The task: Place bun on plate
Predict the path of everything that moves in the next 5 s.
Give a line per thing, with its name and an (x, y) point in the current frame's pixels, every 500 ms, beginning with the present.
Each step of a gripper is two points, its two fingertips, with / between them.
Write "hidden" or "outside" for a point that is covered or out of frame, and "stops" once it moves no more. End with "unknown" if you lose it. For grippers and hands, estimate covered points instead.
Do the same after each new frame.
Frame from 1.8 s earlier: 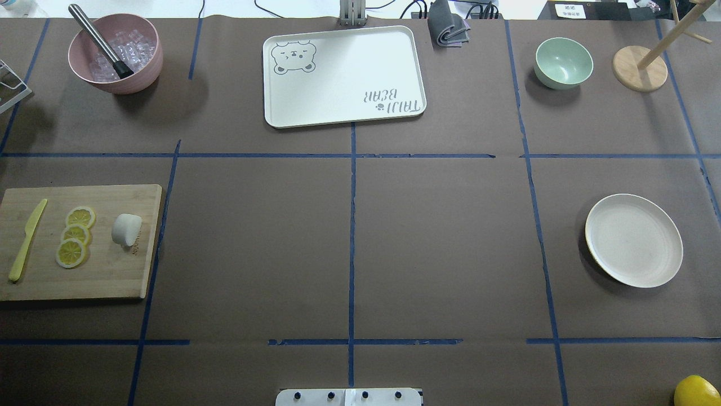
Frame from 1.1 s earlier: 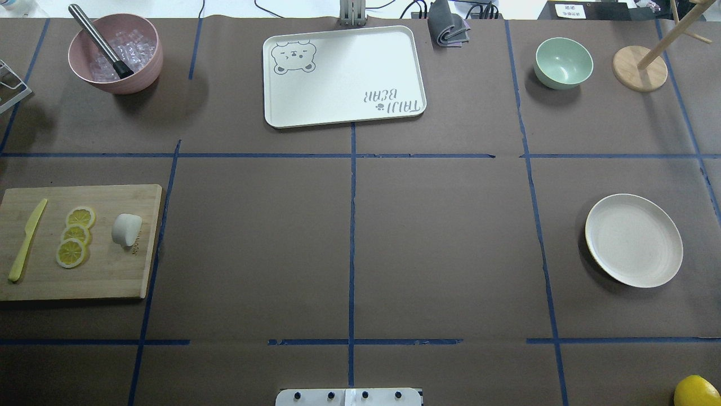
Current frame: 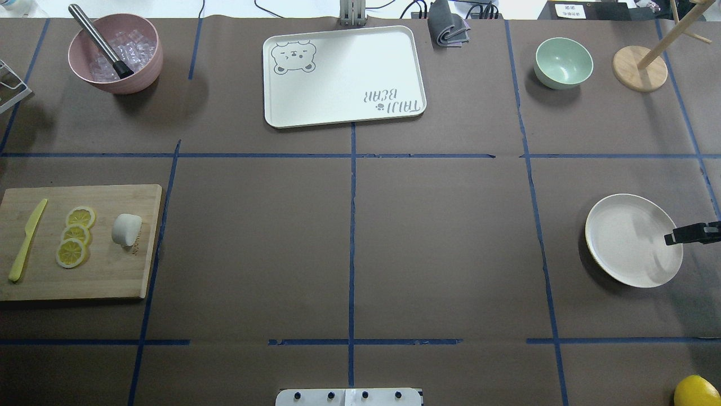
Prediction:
round white plate: (633, 240) (636, 247) (619, 241) (538, 203) (443, 198) (348, 218) (342, 220) stops
robot's right gripper: (665, 240)/(700, 239) (669, 247)/(684, 247) (660, 238)/(662, 238) (590, 198)/(591, 198) (457, 197)/(459, 197) (389, 224)/(390, 224) (383, 225)/(391, 227) (399, 192)/(432, 199) (478, 150)/(519, 151) (594, 141)/(634, 135) (720, 143)/outside

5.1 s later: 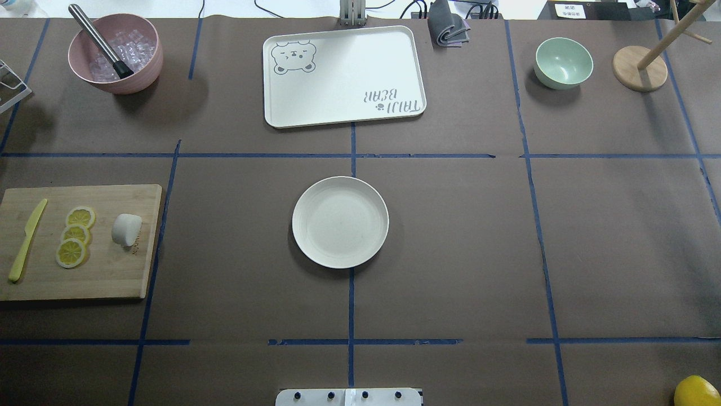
robot's left gripper: outside outside outside outside outside outside outside outside outside (40, 188)/(86, 195) (103, 208)/(143, 216)

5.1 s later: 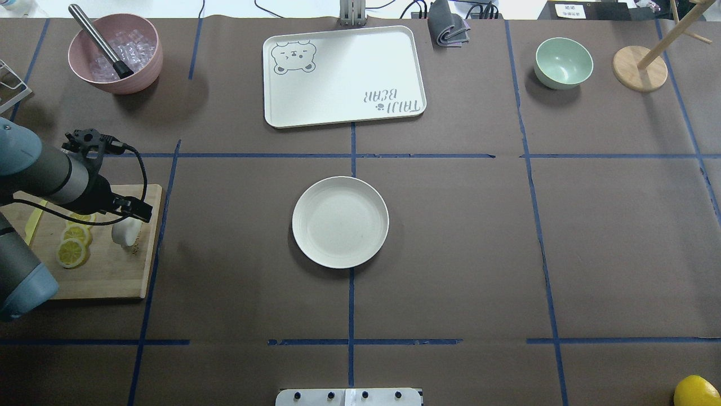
white bun: (126, 229) (126, 229) (127, 230) (144, 227) (227, 210) (301, 208) (342, 216) stops
robot's left gripper: (107, 209)/(147, 217) (117, 218)/(155, 226) (123, 225)/(143, 229) (137, 223)/(142, 223) (211, 198)/(216, 198) (325, 201)/(331, 200) (341, 214)/(350, 212) (327, 211)/(367, 207) (282, 198)/(325, 200) (146, 155)/(190, 168) outside/(1, 152)

